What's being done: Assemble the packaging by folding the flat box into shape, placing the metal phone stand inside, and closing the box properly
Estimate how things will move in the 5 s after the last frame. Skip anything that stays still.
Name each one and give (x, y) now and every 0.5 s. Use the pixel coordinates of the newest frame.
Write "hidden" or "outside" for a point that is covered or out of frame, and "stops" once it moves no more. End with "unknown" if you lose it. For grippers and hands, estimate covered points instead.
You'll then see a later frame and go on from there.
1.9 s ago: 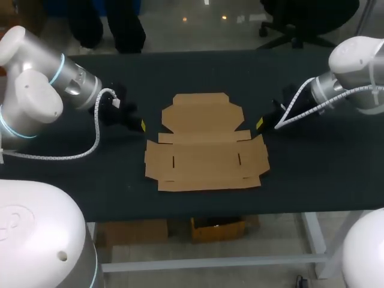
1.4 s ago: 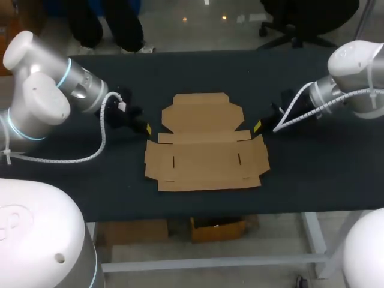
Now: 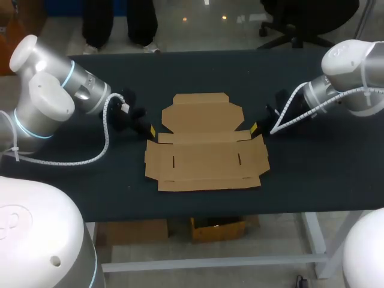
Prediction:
robot's left gripper: (151, 133) (152, 135) (153, 137) (155, 138) (155, 138) (155, 138) (156, 137) (158, 135) (158, 135) (160, 135) (163, 135)

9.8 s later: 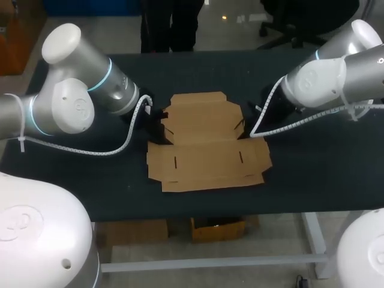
robot's left gripper: (162, 133) (164, 133) (168, 134) (170, 135) (172, 135) (173, 135) (175, 134) (176, 134) (178, 135) stops
robot's right gripper: (247, 131) (246, 129) (244, 129) (243, 130) (241, 130) (239, 130) (237, 131) (235, 131) (233, 129) stops

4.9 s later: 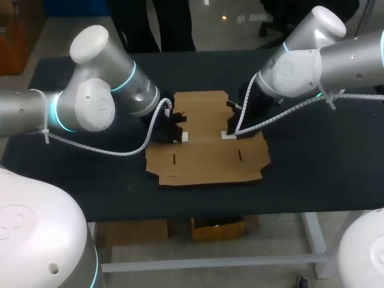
robot's left gripper: (179, 137) (171, 131) (153, 122) (136, 122) (121, 131) (116, 138) (116, 138) (115, 151) (122, 168) (129, 173) (136, 175)
robot's right gripper: (232, 132) (240, 125) (255, 125) (268, 127) (282, 137) (289, 143) (289, 143) (289, 154) (288, 170) (280, 178) (275, 181)

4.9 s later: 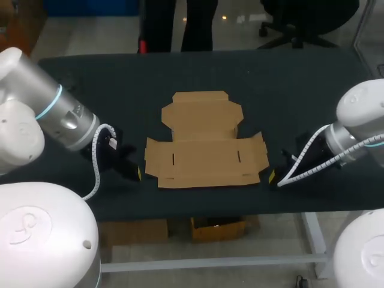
robot's left gripper: (136, 175) (136, 174) (139, 178) (144, 181) (149, 185) (151, 188) (154, 187) (158, 185) (159, 184) stops
robot's right gripper: (275, 181) (274, 181) (269, 181) (268, 183) (265, 183) (263, 182) (263, 180) (262, 179) (261, 177) (260, 176) (259, 175)

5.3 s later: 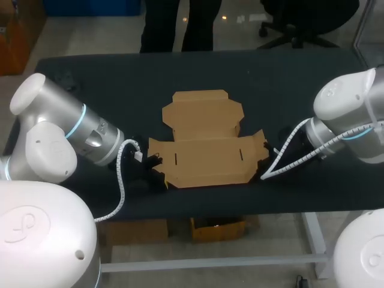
robot's left gripper: (163, 184) (168, 180) (173, 180) (176, 181) (179, 182) (183, 182) (185, 182) (186, 184) (186, 184) (179, 178) (163, 167)
robot's right gripper: (259, 174) (257, 173) (254, 173) (253, 173) (250, 174) (248, 174) (247, 176) (246, 176) (245, 180) (254, 175) (270, 169)

